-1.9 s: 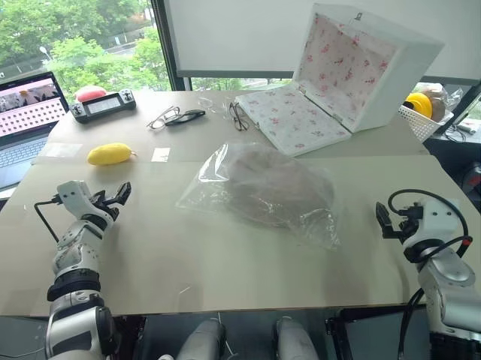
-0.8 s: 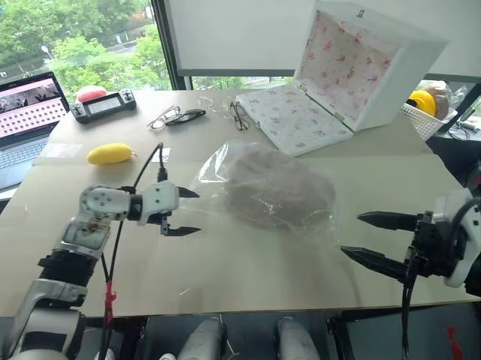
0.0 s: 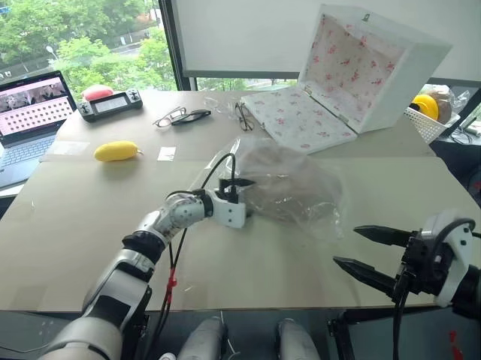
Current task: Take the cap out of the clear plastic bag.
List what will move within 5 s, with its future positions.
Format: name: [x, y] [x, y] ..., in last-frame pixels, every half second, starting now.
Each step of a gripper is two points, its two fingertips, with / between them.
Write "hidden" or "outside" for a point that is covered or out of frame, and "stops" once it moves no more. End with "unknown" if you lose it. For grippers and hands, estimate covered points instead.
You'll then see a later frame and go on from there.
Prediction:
clear plastic bag: [274, 185] [274, 183] [276, 182] [250, 168] [243, 183] [227, 171] [212, 154] [210, 156] [211, 157] [212, 159] [207, 153]
beige cap: [286, 184] [288, 182] [290, 180] [264, 172] [255, 190] [240, 173] [227, 153] [225, 155] [226, 157] [227, 158] [222, 153]
left gripper: [256, 182]/[252, 212] [259, 189]/[256, 195] [260, 188]/[257, 192] [232, 179]/[230, 183] [217, 189]/[216, 192] [203, 175]/[201, 179] [194, 160]/[192, 164] [199, 166]/[194, 188] [223, 176]/[225, 202] [247, 186]/[257, 216] [230, 178]/[245, 204]
right gripper: [333, 258]/[353, 229] [333, 254]/[354, 226] [333, 254]/[355, 225] [330, 254]/[352, 228] [326, 257]/[348, 231] [323, 259]/[345, 233] [322, 258]/[344, 232] [322, 256]/[343, 231] [321, 257]/[341, 231] [319, 257]/[339, 230] [317, 256]/[337, 229]

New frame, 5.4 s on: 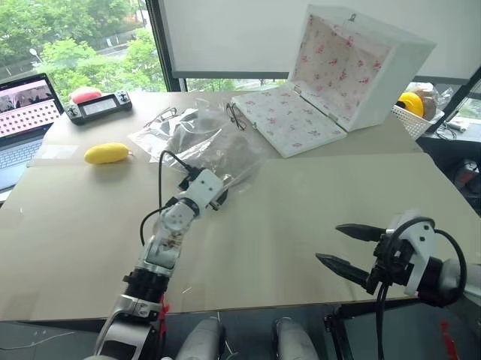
clear plastic bag: [202, 146] [198, 144] [198, 152] [198, 154] [199, 148] [206, 136] [205, 135] [200, 141] [195, 144] [196, 149] [197, 150]
beige cap: [216, 148] [211, 145] [211, 154] [211, 156] [212, 151] [220, 141] [219, 139] [215, 144] [212, 148] [213, 153] [213, 155]
left gripper: [208, 168]/[228, 189] [198, 161]/[221, 182] [203, 187]/[214, 203] [203, 191]/[209, 205] [207, 177]/[211, 184] [219, 146]/[220, 149] [225, 142]/[226, 145] [231, 152]/[232, 155] [229, 155]/[229, 158] [225, 163]/[225, 166] [224, 167]/[225, 170]
right gripper: [316, 254]/[335, 227] [311, 256]/[330, 230] [310, 258]/[329, 232] [310, 258]/[329, 232] [309, 257]/[329, 231] [297, 225]/[319, 201] [274, 181]/[298, 158] [242, 172]/[261, 145] [238, 185]/[253, 156] [245, 195]/[257, 166] [246, 201]/[255, 172]

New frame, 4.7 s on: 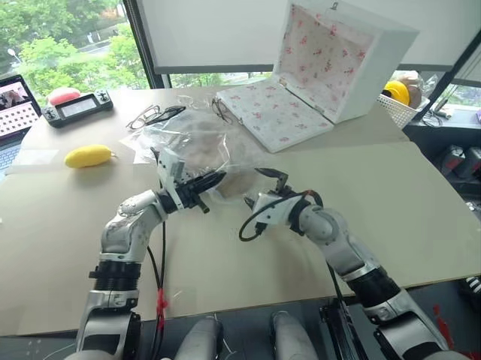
clear plastic bag: [198, 152] [197, 150] [198, 151] [199, 151] [199, 151] [197, 150] [198, 150] [197, 150] [193, 149] [191, 150] [188, 150]
left gripper: [225, 172]/[225, 175] [225, 168]/[226, 171] [229, 170]/[229, 173] [231, 171]/[231, 174] [233, 169]/[234, 172] stops
right gripper: [244, 198]/[255, 169] [247, 200]/[255, 170] [248, 197]/[254, 166] [247, 190]/[255, 160] [245, 187]/[255, 160] [248, 191]/[258, 169] [243, 184]/[246, 180] [238, 189]/[243, 176] [238, 192]/[246, 167] [229, 190]/[238, 169] [220, 187]/[230, 171]

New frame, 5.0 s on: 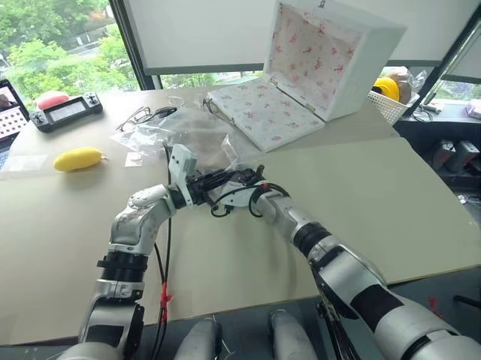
clear plastic bag: [188, 150] [194, 153] [201, 158] [208, 161] [204, 166] [199, 182] [190, 184] [191, 192] [185, 204] [180, 172] [173, 172]
beige cap: [207, 155] [220, 162] [237, 172] [267, 181] [322, 133] [334, 140] [295, 184] [292, 197] [290, 196] stops
left gripper: [234, 170]/[235, 173] [235, 172]/[235, 175] [235, 174]/[236, 177] [235, 175]/[236, 178] [230, 187]/[231, 190] [182, 220]/[183, 224] [156, 230]/[156, 235] [153, 213]/[159, 248] [164, 250]/[160, 290] [129, 200]/[153, 206] [87, 218]/[119, 210]
right gripper: [220, 187]/[230, 171] [246, 183]/[249, 177] [270, 188]/[273, 183] [297, 191]/[300, 186] [374, 117]/[377, 110] [352, 127]/[355, 119] [287, 199]/[289, 193] [286, 241]/[298, 212] [304, 245]/[319, 220] [329, 183]/[352, 182] [352, 199]/[383, 196]

